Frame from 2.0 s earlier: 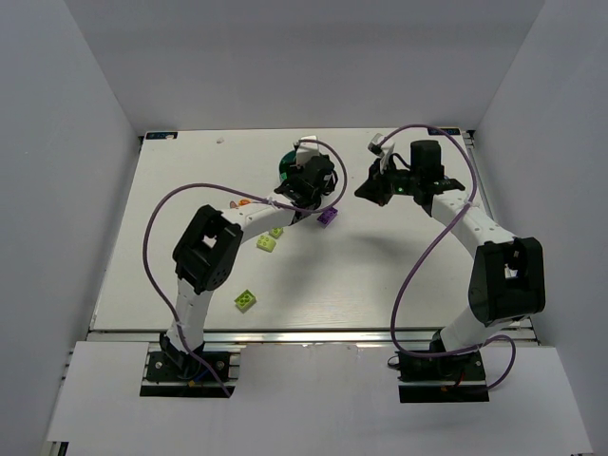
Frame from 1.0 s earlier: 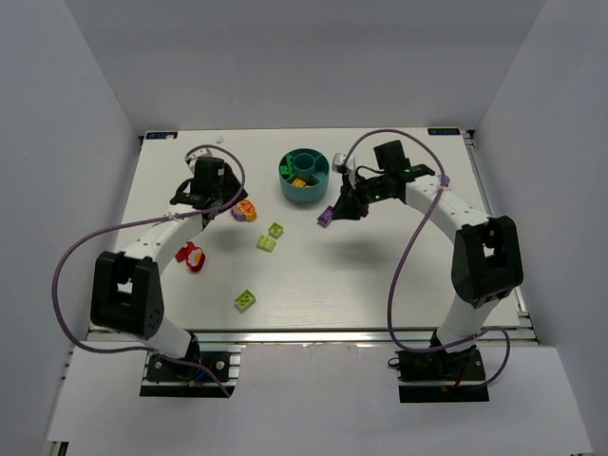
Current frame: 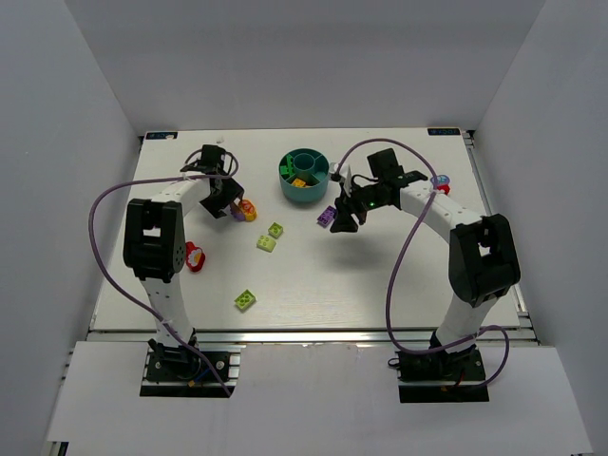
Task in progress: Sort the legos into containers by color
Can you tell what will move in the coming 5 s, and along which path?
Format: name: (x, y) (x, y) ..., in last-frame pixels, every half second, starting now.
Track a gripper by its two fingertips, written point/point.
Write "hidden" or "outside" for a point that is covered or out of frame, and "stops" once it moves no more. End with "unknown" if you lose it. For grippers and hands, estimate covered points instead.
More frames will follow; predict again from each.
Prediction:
orange patterned lego: (247, 210) (248, 212) (253, 214) (260, 216) (268, 218) (272, 220) (272, 221) (272, 221) (290, 202) (306, 184) (304, 185)
purple lego with orange print: (237, 212) (237, 213) (242, 215) (249, 218) (258, 220) (261, 222) (261, 223) (261, 223) (278, 204) (292, 185) (290, 185)
robot's left gripper: (224, 213)/(238, 200) (226, 216)/(238, 203) (231, 215)/(235, 211) (238, 230)/(241, 226) (253, 214)/(257, 211) (256, 218)/(260, 214) (256, 220)/(260, 216) (249, 222)/(266, 203) (250, 192)/(264, 179) (270, 178)/(273, 181) (284, 183)/(284, 185)
robot's right gripper: (330, 230)/(333, 218) (331, 229)/(335, 217) (332, 229)/(335, 217) (312, 228)/(317, 220) (265, 215)/(278, 215) (267, 215)/(282, 216) (267, 221)/(275, 222) (268, 220)/(274, 221) (294, 202)/(296, 204) (305, 181)/(302, 182) (300, 185)/(298, 186)

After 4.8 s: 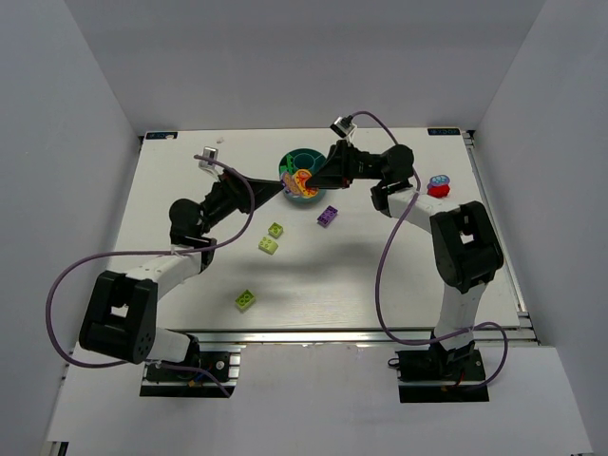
orange patterned lego: (305, 183) (303, 186) (303, 177) (309, 161) (308, 175) (300, 179) (300, 179) (300, 178) (303, 178) (303, 178) hidden
purple lego with orange print: (291, 184) (288, 186) (279, 184) (260, 185) (247, 201) (246, 209) (247, 209) (247, 208) (250, 204) stops
robot's left gripper: (281, 183)/(282, 185) (285, 184)/(285, 185) (281, 185)/(281, 185) (251, 178)/(257, 176) (242, 202)/(249, 199) (241, 206)/(247, 203) (241, 207)/(247, 204) (241, 205)/(247, 202) (247, 203)/(251, 200) (253, 199)/(257, 196) (259, 200)/(262, 195)
robot's right gripper: (304, 182)/(301, 183) (299, 187)/(296, 187) (301, 183)/(300, 181) (310, 172)/(314, 162) (308, 186)/(310, 175) (306, 185)/(307, 174) (305, 183)/(306, 172) (303, 188)/(306, 168) (295, 174)/(300, 157) (280, 206)/(286, 187) (261, 207)/(274, 188)

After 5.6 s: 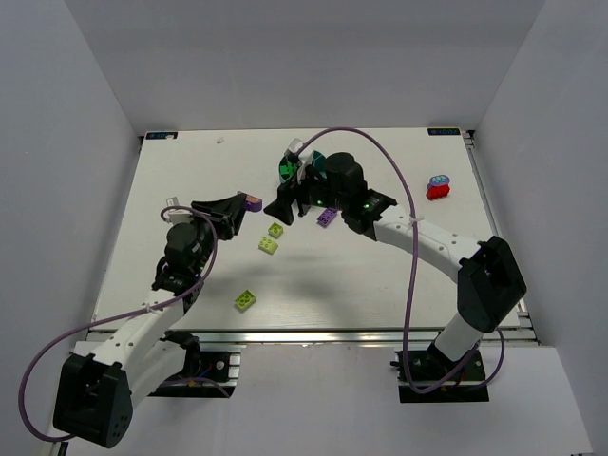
purple lego with orange print: (251, 202) (250, 202) (249, 202) (248, 203) (269, 188) (315, 165) (329, 160) (323, 168) (321, 176) stops
robot's left gripper: (245, 203)/(244, 195) (247, 204)/(244, 195) (247, 206)/(243, 198) (246, 205)/(242, 197) (244, 216)/(236, 194) (213, 218)/(227, 196) (209, 237)/(223, 215) (208, 242)/(222, 220) (209, 242)/(223, 222) (209, 243)/(219, 232) (207, 249)/(222, 233)
robot's right gripper: (263, 209)/(278, 190) (252, 210)/(265, 190) (246, 210)/(257, 194) (243, 206)/(246, 201) (264, 193)/(268, 187) (332, 160)/(337, 155) (326, 167)/(330, 164) (321, 164)/(326, 162) (314, 167)/(333, 160) (401, 150)/(406, 148) (428, 183)/(456, 182)

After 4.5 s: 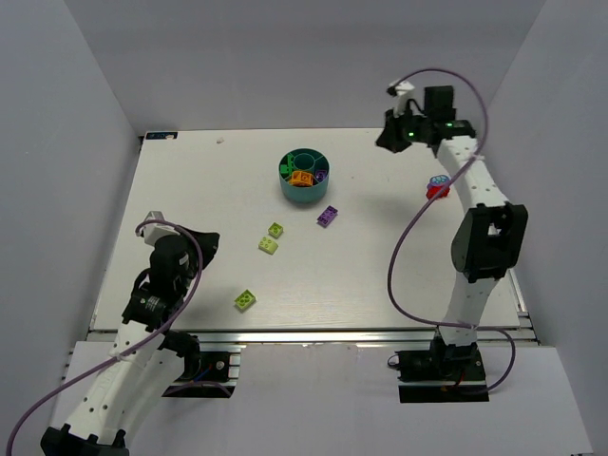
rounded purple lego with blue print: (439, 180) (439, 180) hidden hidden hidden (416, 180) (383, 197) (347, 218) (333, 226) stops
red lego brick: (438, 191) (438, 191) (438, 191) (438, 191) (438, 191) (427, 190) (393, 201) (360, 218) (346, 225) (346, 221) (346, 220)
robot's left gripper: (213, 236)/(216, 233) (206, 248)/(221, 233) (210, 251)/(224, 235) (213, 251)/(227, 235) (214, 249)/(227, 233) (238, 234)/(249, 222) (283, 220)/(294, 210) (313, 214)/(325, 205) (320, 217)/(332, 210) (322, 223)/(331, 218) (328, 222)/(333, 218)
robot's right gripper: (377, 144)/(377, 144) (427, 184)/(455, 182) (425, 188)/(452, 193) (427, 193)/(446, 198) (432, 191)/(443, 194) (422, 195)/(432, 197) (389, 210)/(394, 201) (355, 235)/(354, 224) (349, 235)/(348, 224) (349, 230)/(348, 218) (350, 229)/(350, 217)

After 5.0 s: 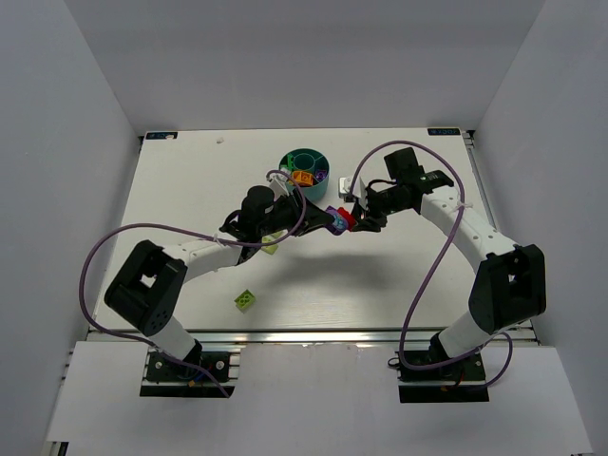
rounded purple lego with blue print: (335, 221) (327, 221) (318, 207) (315, 166) (317, 165) (318, 167) (318, 167) (318, 167) (316, 162) (319, 168) (319, 166)
red lego brick: (346, 219) (346, 211) (350, 208) (352, 207) (354, 205) (354, 204) (354, 204) (355, 204) (357, 201) stops
robot's left gripper: (328, 222)/(333, 218) (317, 220)/(324, 217) (307, 203)/(315, 201) (302, 158)/(312, 159) (305, 165)/(315, 168) (305, 164)/(315, 167) (305, 165)/(315, 169) (304, 163)/(314, 167) (309, 148)/(320, 151) (314, 150)/(324, 153) (316, 148)/(326, 151)
robot's right gripper: (350, 229)/(350, 217) (353, 219)/(354, 211) (357, 216)/(359, 209) (359, 216)/(361, 209) (360, 214)/(363, 207) (361, 214)/(364, 207) (361, 214)/(365, 207) (361, 213)/(365, 206) (363, 210)/(367, 204) stops

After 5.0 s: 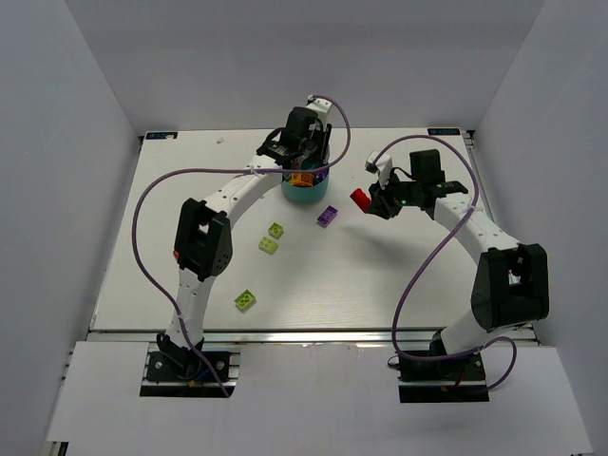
red lego brick: (361, 200) (361, 204) (361, 204) (358, 187) (345, 163) (345, 162) (344, 154) (343, 152) (344, 150) (338, 145) (325, 139)
robot's left gripper: (316, 147)/(326, 150) (316, 158)/(325, 161) (311, 163)/(327, 167) (293, 154)/(303, 155) (232, 209)/(253, 203) (231, 228)/(250, 218) (233, 236)/(251, 226) (233, 236)/(251, 226) (232, 236)/(250, 226) (227, 241)/(246, 231) (227, 245)/(246, 234)
robot's right gripper: (367, 210)/(371, 203) (367, 213)/(371, 207) (367, 214)/(371, 208) (364, 200)/(368, 195) (348, 171)/(353, 166) (349, 171)/(354, 167) (349, 162)/(354, 157) (348, 162)/(353, 156) (349, 159)/(353, 154) (344, 155)/(348, 149) (321, 148)/(325, 143)

